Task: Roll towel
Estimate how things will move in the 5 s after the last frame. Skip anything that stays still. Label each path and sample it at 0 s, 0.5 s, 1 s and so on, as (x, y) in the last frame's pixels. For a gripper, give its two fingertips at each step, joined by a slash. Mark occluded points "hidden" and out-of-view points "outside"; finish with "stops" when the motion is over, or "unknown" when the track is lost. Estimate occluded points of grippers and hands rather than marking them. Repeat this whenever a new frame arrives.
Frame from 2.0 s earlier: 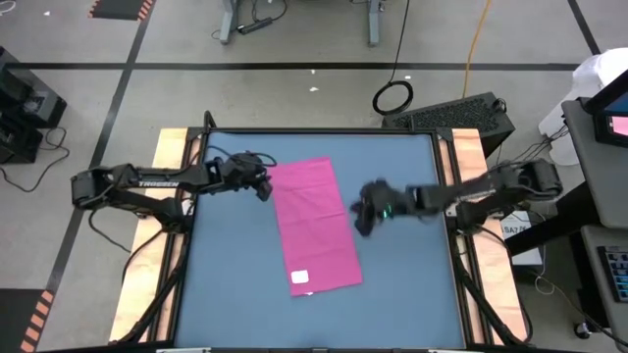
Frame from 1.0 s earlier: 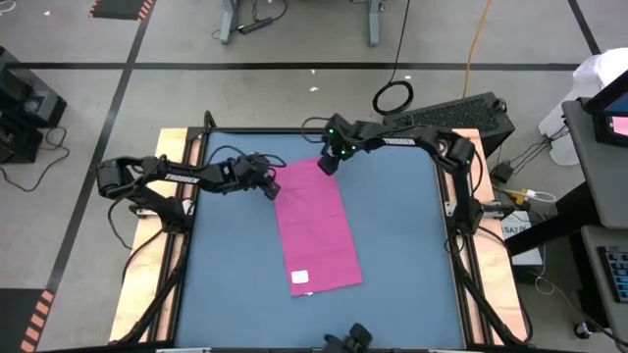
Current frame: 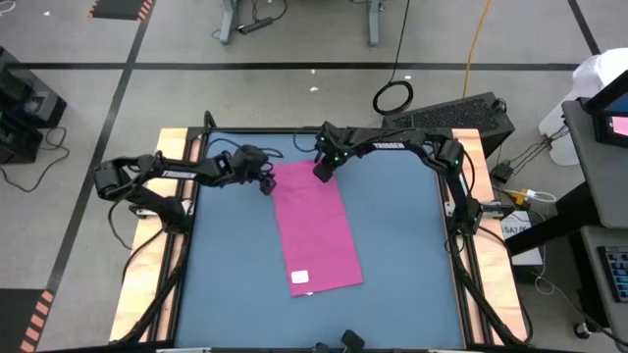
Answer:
pink towel: (314, 227) (314, 227) (314, 227) (314, 227) (313, 227) (312, 226) (310, 221) (311, 228) (312, 239) (312, 244) (313, 246)
robot's left gripper: (265, 164)/(275, 175) (264, 161)/(273, 171) (265, 162)/(276, 170) (269, 168)/(279, 177) (275, 175)/(277, 176) (277, 167)/(277, 167) (277, 160)/(277, 160) (279, 187)/(279, 188) (279, 219)/(279, 219) (281, 238)/(281, 239) (281, 253)/(281, 254)
robot's right gripper: (325, 166)/(325, 166) (324, 167)/(324, 167) (324, 167)/(324, 167) (324, 167)/(324, 167) (324, 168)/(325, 167) (327, 160)/(327, 160) (334, 155)/(334, 154) (338, 177)/(338, 177) (340, 206)/(340, 206) (344, 224)/(344, 224) (345, 236)/(345, 235)

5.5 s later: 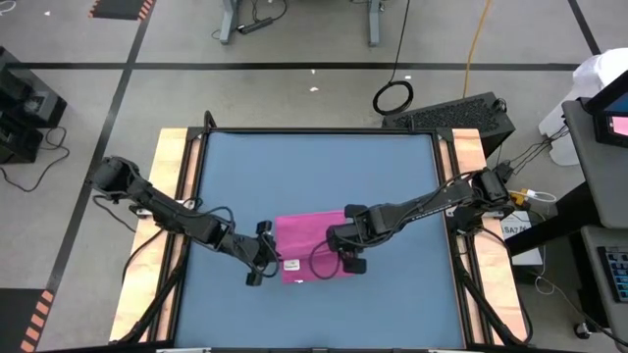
robot's left gripper: (282, 261)/(282, 261) (284, 262)/(283, 262) (282, 265)/(282, 266) (282, 270)/(282, 271) (281, 269)/(280, 273) (287, 264)/(286, 271) (294, 260)/(295, 277) (303, 264)/(302, 280) (299, 271)/(299, 273) (286, 255)/(286, 256) (279, 228)/(279, 229)
robot's right gripper: (348, 242)/(348, 242) (350, 248)/(350, 247) (349, 256)/(349, 255) (351, 261)/(351, 261) (356, 263)/(356, 262) (354, 266)/(354, 261) (350, 266)/(350, 262) (350, 267)/(350, 263) (349, 266)/(349, 263) (346, 259)/(346, 259) (336, 226)/(336, 226)

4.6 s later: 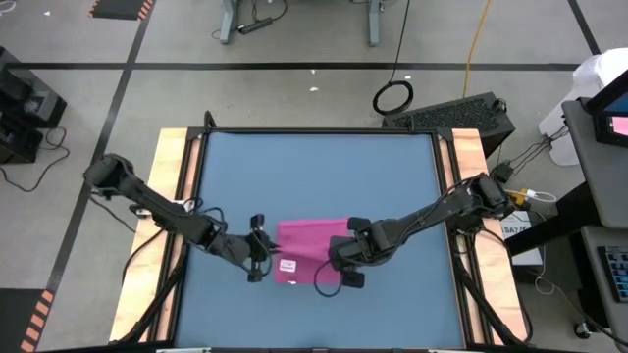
robot's left gripper: (284, 249)/(283, 250) (279, 225)/(279, 226) (278, 242)/(278, 243) (278, 246)/(278, 248) (276, 255)/(276, 256) (280, 246)/(280, 247) (281, 212)/(281, 213) (282, 200)/(282, 202) (281, 220)/(282, 221) (278, 226)/(278, 227) (277, 234)/(277, 235)
robot's right gripper: (345, 255)/(345, 255) (337, 221)/(337, 221) (342, 228)/(342, 227) (345, 248)/(345, 248) (344, 258)/(344, 258) (348, 243)/(348, 242) (348, 211)/(348, 210) (352, 191)/(352, 191) (352, 213)/(352, 213) (350, 225)/(350, 225) (350, 235)/(350, 235)

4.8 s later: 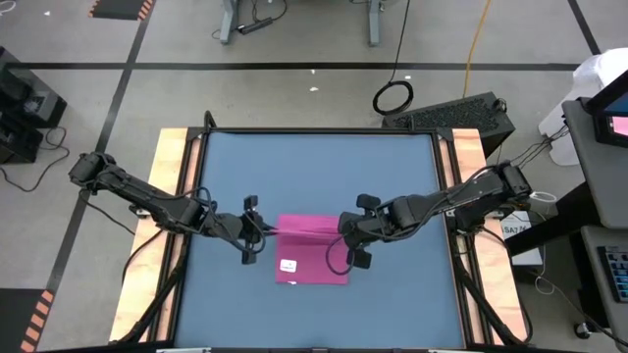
robot's left gripper: (278, 231)/(278, 233) (279, 238)/(279, 239) (278, 243)/(278, 244) (277, 245)/(277, 246) (280, 248)/(279, 249) (279, 249)/(279, 250) stops
robot's right gripper: (350, 234)/(350, 234) (350, 238)/(350, 238) (349, 247)/(349, 247) (348, 252)/(348, 251) (352, 249)/(352, 249) (350, 254)/(350, 253) (348, 258)/(348, 258) (349, 262)/(349, 261) (346, 266)/(347, 260) (338, 267)/(340, 256) (337, 264)/(339, 255)

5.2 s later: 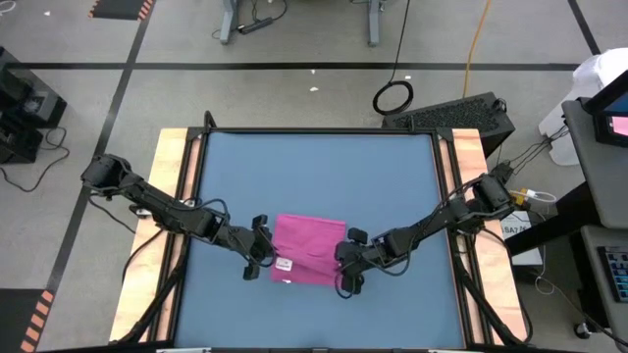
robot's left gripper: (281, 254)/(280, 255) (280, 254)/(280, 255) (282, 254)/(282, 255) (283, 255)/(283, 256) (283, 255)/(283, 256) (283, 254)/(282, 256) (286, 253)/(286, 254) (300, 220)/(300, 221) (298, 214)/(298, 216) (295, 231)/(294, 232) (290, 238)/(290, 239)
robot's right gripper: (335, 269)/(336, 259) (337, 267)/(337, 266) (341, 267)/(342, 264) (341, 268)/(341, 263) (340, 267)/(341, 261) (337, 270)/(337, 267) (350, 259)/(350, 258) (362, 200)/(362, 199) (361, 213)/(361, 213) (361, 241)/(361, 241) (356, 256)/(356, 256)

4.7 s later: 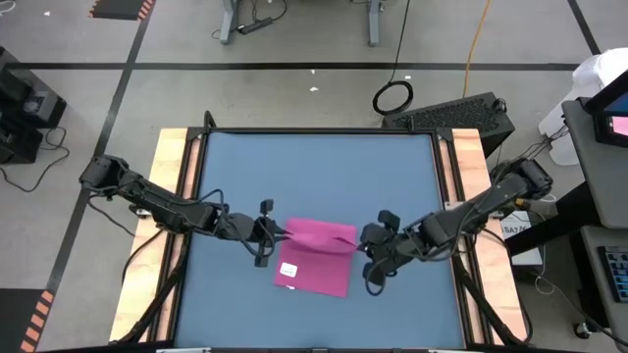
robot's left gripper: (293, 235)/(293, 236) (289, 239)/(289, 241) (287, 248)/(287, 249) (285, 256)/(285, 257) (282, 264)/(282, 265) (282, 265)/(281, 267) (280, 272)/(279, 276) (281, 273)/(279, 280) (273, 287)/(268, 295) (279, 287)/(275, 295) (281, 285)/(278, 293)
robot's right gripper: (358, 248)/(358, 248) (356, 258)/(356, 258) (355, 263)/(355, 263) (350, 275)/(350, 275) (347, 282)/(347, 282) (345, 286)/(345, 286) (346, 287)/(346, 287) (345, 291)/(346, 283) (338, 301)/(338, 295) (326, 294)/(326, 292) (304, 292)/(304, 292)

